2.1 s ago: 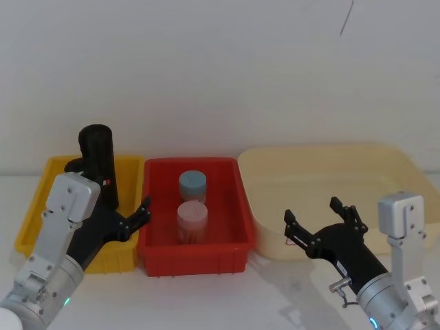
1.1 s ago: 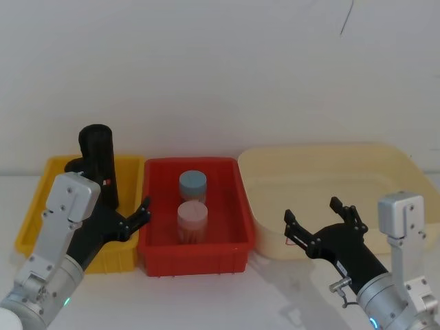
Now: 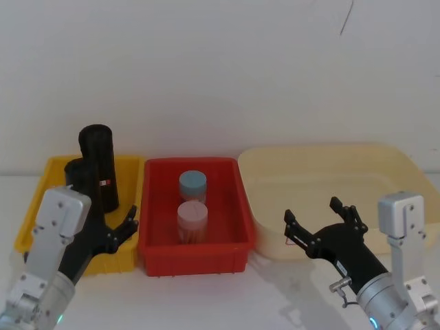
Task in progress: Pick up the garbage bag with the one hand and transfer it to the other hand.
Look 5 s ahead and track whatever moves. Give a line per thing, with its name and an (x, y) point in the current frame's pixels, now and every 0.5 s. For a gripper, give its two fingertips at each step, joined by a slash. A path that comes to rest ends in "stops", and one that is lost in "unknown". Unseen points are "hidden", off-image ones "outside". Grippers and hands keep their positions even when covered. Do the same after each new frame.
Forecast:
black garbage bag roll: (87, 201) (87, 201) (87, 201) (87, 201) (87, 201) (87, 201) (87, 201) (93, 195) (116, 166) (138, 136) (184, 126)
robot's left gripper: (89, 191)/(136, 211) (59, 207)/(110, 223) (38, 208)/(91, 219) (37, 199)/(88, 208) (47, 187)/(95, 197) (55, 178)/(101, 189) (69, 173)/(108, 183) (84, 172)/(106, 178) (99, 145)/(118, 152) (130, 104)/(149, 113) (180, 94)/(196, 103)

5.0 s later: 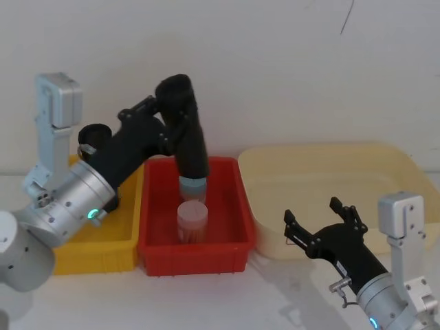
black garbage bag roll: (184, 126) (221, 135) (234, 140) (240, 142) stops
robot's left gripper: (180, 94)/(196, 103) (215, 103)/(230, 111) (228, 109)/(242, 116) (234, 111)/(248, 118) stops
robot's right gripper: (287, 215)/(331, 202) (285, 216)/(328, 202) (282, 213)/(325, 197) (279, 216)/(323, 197) (269, 219)/(311, 192) (262, 209)/(302, 182) (247, 208)/(287, 180) (226, 201)/(267, 173) (222, 194)/(264, 167) (224, 193)/(267, 166) (227, 179)/(268, 154)

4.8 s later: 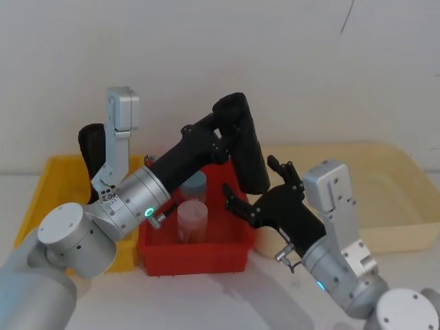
black garbage bag roll: (242, 143) (241, 143) (243, 142) (243, 142) (241, 145) (239, 147) (236, 147) (236, 144) (244, 139) (290, 173) hidden
robot's left gripper: (236, 111)/(250, 119) (236, 111)/(250, 119) (236, 111)/(250, 119) (236, 111)/(250, 119) (236, 111)/(250, 119) (236, 111)/(250, 119) (236, 111)/(250, 119) (231, 108)/(257, 122) (227, 107)/(260, 124) stops
robot's right gripper: (224, 187)/(267, 161) (232, 170)/(272, 147) (236, 167)/(274, 144) (234, 169)/(271, 146) (236, 167)/(257, 152) (230, 169)/(251, 155) (228, 167)/(248, 153) (230, 162)/(250, 148) (237, 156)/(257, 143) (258, 145)/(279, 135) (295, 133)/(317, 126)

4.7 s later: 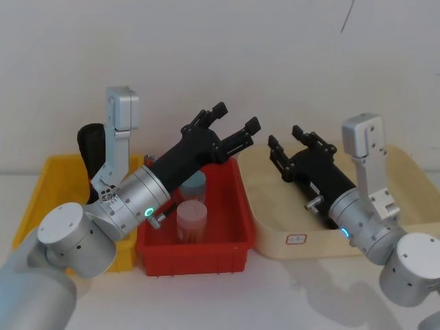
black garbage bag roll: (318, 197) hidden hidden hidden (388, 191) stops
robot's left gripper: (227, 107)/(260, 124) (227, 107)/(260, 124) (224, 107)/(257, 125) (197, 114)/(234, 132) (153, 130)/(196, 147) (100, 152)/(149, 167) (49, 175)/(104, 186) (27, 184)/(85, 194) (21, 187)/(80, 196) stops
robot's right gripper: (271, 140)/(292, 131) (310, 131)/(331, 125) (317, 143)/(338, 137) (290, 170)/(311, 159) (241, 196)/(276, 170) (197, 220)/(230, 186) (177, 224)/(210, 191) (186, 211)/(219, 183) (185, 225)/(216, 198) (179, 235)/(208, 208) (176, 231)/(205, 206)

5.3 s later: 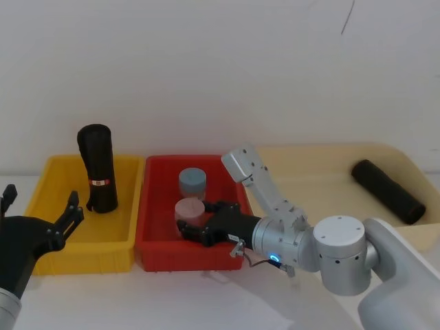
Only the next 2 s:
pink-lidded toothpick jar: (190, 220) (192, 214) (210, 189) (251, 157) (295, 168)
robot's right gripper: (179, 227)/(202, 208) (182, 221)/(201, 206) (196, 190)/(217, 177) (241, 151)/(264, 141) (291, 147)/(320, 137)

